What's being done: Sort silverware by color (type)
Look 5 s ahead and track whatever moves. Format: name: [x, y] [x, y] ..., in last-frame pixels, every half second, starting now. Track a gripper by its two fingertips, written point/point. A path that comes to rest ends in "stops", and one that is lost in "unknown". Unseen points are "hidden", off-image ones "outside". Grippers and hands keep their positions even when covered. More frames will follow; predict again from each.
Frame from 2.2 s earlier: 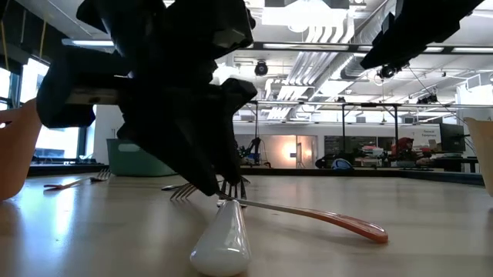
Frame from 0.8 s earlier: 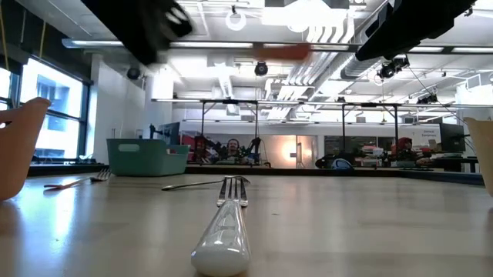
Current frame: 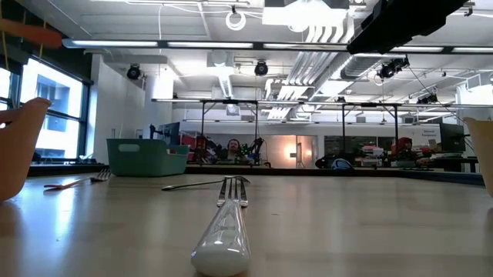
orange-handled fork: [22, 32] [8, 99] hidden hidden hidden hidden hidden hidden hidden hidden hidden
black fork: [205, 183] [205, 183] [205, 183] [205, 183] [204, 183] [202, 182] [204, 179] [221, 173] [322, 126] [435, 104] [485, 111]
robot's left gripper: outside outside outside outside [95, 42]/[95, 42] [127, 68]/[127, 68] [127, 69]/[127, 69] [134, 71]/[134, 71] [139, 74]/[139, 74] [142, 74]/[142, 74] [144, 74]/[144, 74]
robot's right gripper: [351, 50]/[351, 50] [351, 50]/[351, 50] [351, 50]/[351, 50] [324, 67]/[324, 67] [262, 113]/[261, 114] [234, 165]/[231, 161] [233, 192]/[230, 189] [253, 190]/[253, 190] [350, 121]/[350, 121] outside outside

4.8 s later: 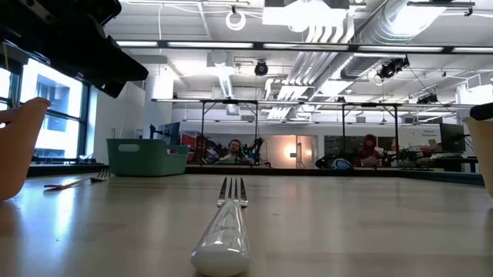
orange-handled fork: [79, 181] [79, 181] [79, 181] [79, 181] [79, 181] [79, 181] [81, 181] [87, 181] [89, 181] [83, 179] [83, 154]
robot's left gripper: [144, 74]/[144, 74] [145, 74]/[145, 74] [145, 75]/[145, 75] [143, 74]/[143, 74] [139, 86]/[139, 86] [133, 124]/[132, 122] [81, 149]/[86, 149] [86, 181]/[93, 182] [108, 171]/[116, 170] [104, 182]/[108, 182] [112, 160]/[112, 160]
robot's right gripper: outside outside outside outside [310, 76]/[310, 76] [271, 91]/[271, 91] [272, 94]/[272, 94] [273, 96]/[273, 96] [275, 99]/[275, 99] stops

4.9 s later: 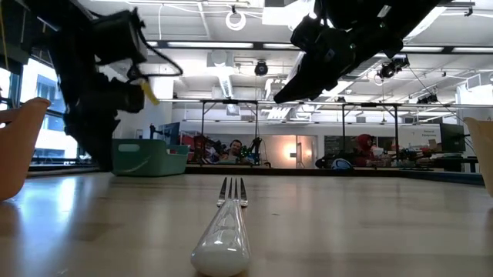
orange-handled fork: [83, 169] [67, 94] [11, 41] hidden hidden hidden hidden hidden hidden hidden hidden
white-handled fork: [226, 229] [226, 229] [226, 229] [226, 229] [226, 229] [226, 229] [226, 229] [226, 229] [229, 228] [240, 219] [205, 197]
robot's left gripper: [107, 171]/[107, 171] [95, 92]/[95, 92] [40, 32]/[40, 32] outside outside outside outside [114, 27]/[113, 26] [225, 119]/[219, 118] [251, 207]/[251, 207] [196, 193]/[196, 193]
robot's right gripper: [276, 100]/[276, 100] [276, 101]/[276, 101] [275, 102]/[275, 102] [275, 102]/[275, 102] [275, 102]/[275, 102] [275, 102]/[275, 102] [276, 103]/[276, 103] [296, 121]/[295, 121] [296, 109]/[296, 109] [296, 100]/[296, 100] [298, 103]/[298, 103]

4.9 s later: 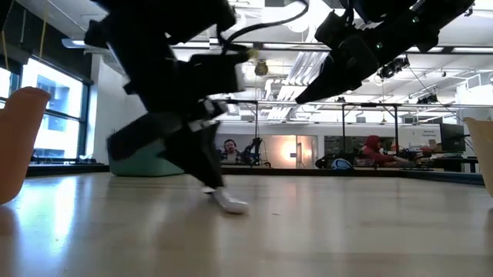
white-handled fork: [225, 199] [127, 189] [120, 186] [124, 184] [129, 182] [129, 183] [129, 184] [134, 173] [148, 144] [156, 124] [156, 121]
orange plastic basket: [12, 146] [12, 146] [10, 144] [18, 150] [27, 156] [27, 156] [27, 156] [28, 156] [31, 157] stops
robot's left gripper: [213, 198]/[213, 198] [130, 177]/[130, 177] [122, 168]/[113, 169] [115, 194]/[104, 196] [125, 176]/[125, 176] [130, 151]/[129, 151] [117, 181]/[104, 181] [108, 192]/[104, 193] [130, 165]/[129, 165] [156, 111]/[156, 111] [153, 124]/[153, 124]

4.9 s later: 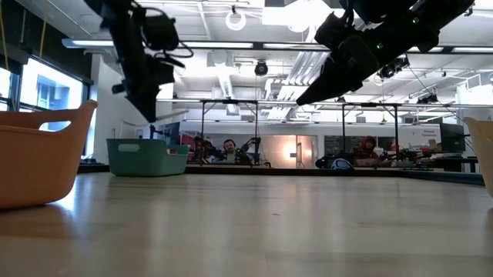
white-handled fork: [156, 119] [156, 130] hidden hidden hidden hidden hidden hidden hidden hidden hidden
robot's left gripper: [152, 119]/[152, 119] [148, 135]/[148, 135] [153, 137]/[155, 137] [174, 131]/[175, 131] [165, 105]/[165, 105] [145, 89]/[145, 89] [127, 61]/[127, 61] [128, 64]/[128, 64] [130, 69]/[130, 69] [137, 79]/[137, 79] [138, 85]/[138, 85]
robot's right gripper: [298, 103]/[298, 103] [298, 103]/[298, 103] [298, 103]/[298, 103] [291, 98]/[291, 98] [324, 95]/[324, 95] [356, 96]/[356, 96] [369, 95]/[369, 95] [373, 88]/[373, 88] [374, 89]/[374, 89] [376, 94]/[376, 94] [376, 94]/[376, 94]

